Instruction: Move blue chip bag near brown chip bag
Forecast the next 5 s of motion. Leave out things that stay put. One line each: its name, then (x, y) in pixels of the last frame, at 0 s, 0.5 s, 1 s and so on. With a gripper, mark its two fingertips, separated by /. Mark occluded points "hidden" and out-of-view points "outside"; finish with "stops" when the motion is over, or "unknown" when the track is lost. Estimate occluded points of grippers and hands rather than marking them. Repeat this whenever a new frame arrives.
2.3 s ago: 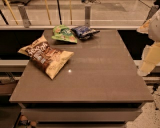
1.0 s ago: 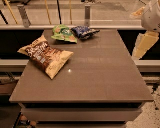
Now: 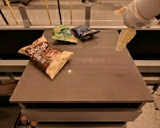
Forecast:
robot gripper: (114, 13)/(118, 50) (111, 12)/(114, 48) (108, 12)/(111, 46) (105, 11)/(108, 45) (103, 10)/(106, 44) (100, 11)/(104, 43) (98, 11)/(101, 42) (94, 11)/(99, 40) (91, 12)/(96, 40) (89, 12)/(94, 40) (84, 13)/(90, 40)

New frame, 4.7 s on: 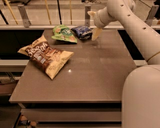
blue chip bag: (84, 32) (84, 32) (84, 32) (83, 30) (82, 29) (81, 29) (81, 29) (82, 25) (82, 21) (81, 18) (80, 15)
robot gripper: (88, 12)/(93, 40) (84, 14)/(89, 40) (84, 18)/(87, 40) (83, 25)/(83, 35) (83, 28)/(81, 34) (83, 28)/(81, 33) (82, 25)/(80, 31) (81, 19)/(82, 23) (80, 13)/(81, 18) (80, 9)/(81, 14) (79, 4)/(80, 9)

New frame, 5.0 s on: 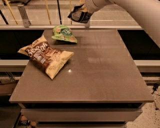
blue chip bag: (80, 15) (84, 10) (88, 5) (91, 5) (94, 11) (93, 21) (92, 32) (93, 40) (91, 46) (88, 51) (82, 52)
robot gripper: (79, 4)/(80, 9) (82, 1)/(83, 3) (86, 0)/(87, 0) (90, 0)/(91, 0) (94, 0)/(95, 1) (93, 9)/(94, 13) (92, 18)/(93, 24) (94, 29)/(95, 35) (92, 38)/(93, 43) (89, 46)/(89, 50) (80, 50)/(80, 55)

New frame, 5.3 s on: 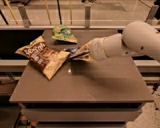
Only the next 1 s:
robot gripper: (75, 53)/(74, 58) (75, 53)/(75, 61) (73, 50)/(77, 64)

